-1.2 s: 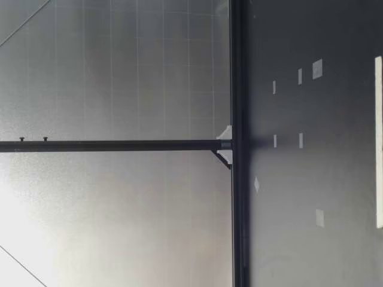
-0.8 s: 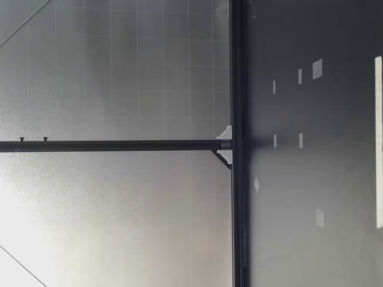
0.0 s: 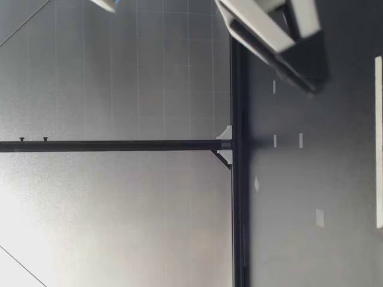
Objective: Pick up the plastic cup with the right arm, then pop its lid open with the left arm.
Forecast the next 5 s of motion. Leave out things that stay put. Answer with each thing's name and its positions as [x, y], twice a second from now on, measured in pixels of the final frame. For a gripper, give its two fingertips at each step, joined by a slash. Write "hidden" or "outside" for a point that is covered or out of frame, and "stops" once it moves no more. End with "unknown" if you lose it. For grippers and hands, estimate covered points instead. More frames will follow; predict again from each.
clear plastic cup with lid: hidden hidden hidden hidden hidden hidden hidden hidden hidden [214, 237] [175, 252]
right gripper: [323, 85]/[311, 93] [377, 133]/[357, 136] outside outside outside outside outside outside outside [244, 238]/[240, 232] [201, 262]/[202, 253]

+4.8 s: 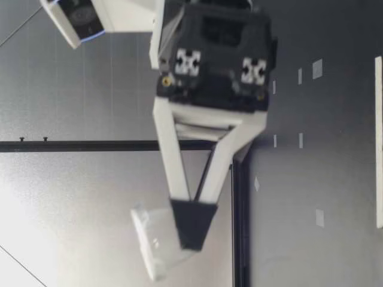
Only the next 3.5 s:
clear plastic cup with lid: [166, 240] [189, 270] [199, 263] [177, 255] [140, 251] [152, 252] [155, 252] [156, 252]
right gripper: [191, 249]/[195, 242] [214, 280]/[213, 269] [228, 270]/[225, 260] [203, 264]/[207, 255] [160, 265]/[173, 256] [174, 266]/[184, 257] [177, 267]/[186, 257] [178, 267]/[187, 257]

